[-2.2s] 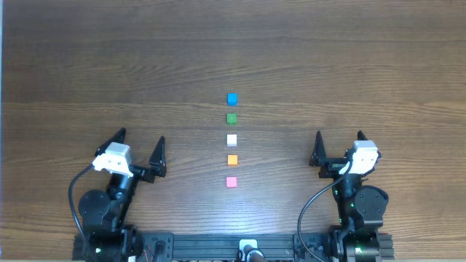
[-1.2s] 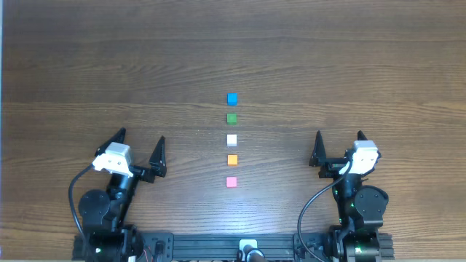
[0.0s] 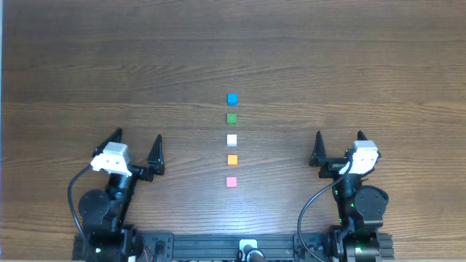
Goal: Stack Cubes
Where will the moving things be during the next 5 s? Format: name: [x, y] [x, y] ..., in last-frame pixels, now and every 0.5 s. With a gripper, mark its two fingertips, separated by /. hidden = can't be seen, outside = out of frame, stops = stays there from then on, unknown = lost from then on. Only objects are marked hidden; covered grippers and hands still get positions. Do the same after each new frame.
left gripper: [120, 128]/[159, 134] [103, 126]/[147, 133] [121, 102]/[157, 103] [167, 121]/[199, 121] [217, 151]/[247, 154] [222, 172]/[252, 172] [218, 179]/[247, 180] [220, 181]/[248, 181] stops

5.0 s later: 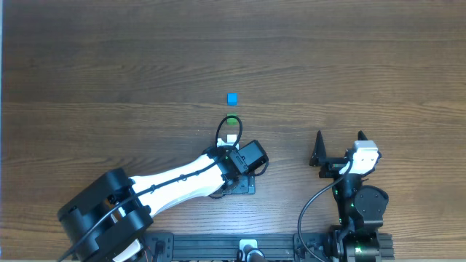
left gripper: [220, 183]/[245, 183] [221, 183]/[244, 183] [223, 183]/[241, 183] [226, 183]/[238, 183] [226, 183]/[237, 183] [226, 182]/[237, 182] [226, 182]/[237, 182] [226, 182]/[237, 182] [231, 171]/[242, 171] [226, 143]/[237, 143] [227, 136]/[238, 136]

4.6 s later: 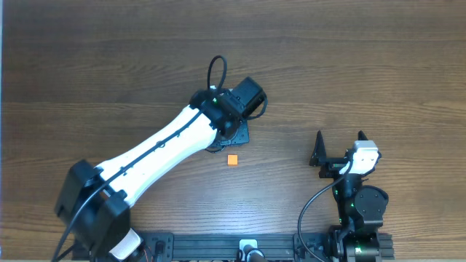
left gripper: [225, 137]/[236, 137] [227, 135]/[238, 135] [227, 136]/[238, 136] [227, 137]/[238, 137] [227, 137]/[237, 137] [227, 136]/[237, 136] [227, 136]/[237, 136] [227, 137]/[237, 137] [227, 137]/[237, 137] [222, 137]/[243, 137] [221, 148]/[248, 148]

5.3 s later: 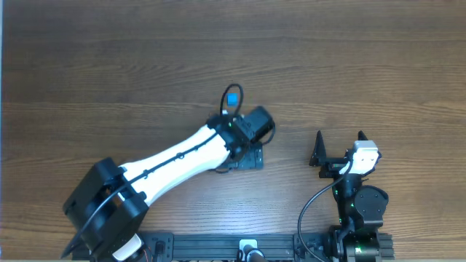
left gripper: [223, 159]/[250, 159] [222, 161]/[249, 161] [221, 161]/[248, 161] [221, 160]/[247, 160] [224, 161]/[243, 161] [226, 161]/[239, 161] [227, 161]/[237, 161] [227, 161]/[237, 161] [227, 160]/[237, 160] [227, 159]/[237, 159] [225, 149]/[235, 149]

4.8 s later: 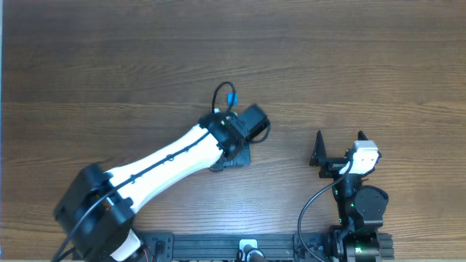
left gripper: [225, 156]/[236, 156] [224, 138]/[235, 138] [225, 135]/[236, 135] [226, 133]/[237, 133] [226, 133]/[237, 133] [226, 133]/[237, 133] [226, 133]/[237, 133] [226, 134]/[237, 134] [226, 134]/[237, 134] [226, 134]/[237, 134] [221, 133]/[241, 133]

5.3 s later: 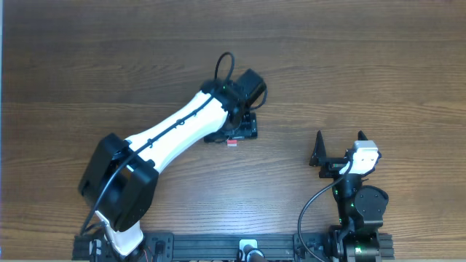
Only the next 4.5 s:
left gripper: [218, 133]/[245, 132] [213, 109]/[240, 106] [216, 102]/[242, 98] [189, 76]/[220, 63] [119, 83]/[157, 65] [91, 125]/[132, 122] [118, 131]/[156, 136] [125, 129]/[164, 138] stops

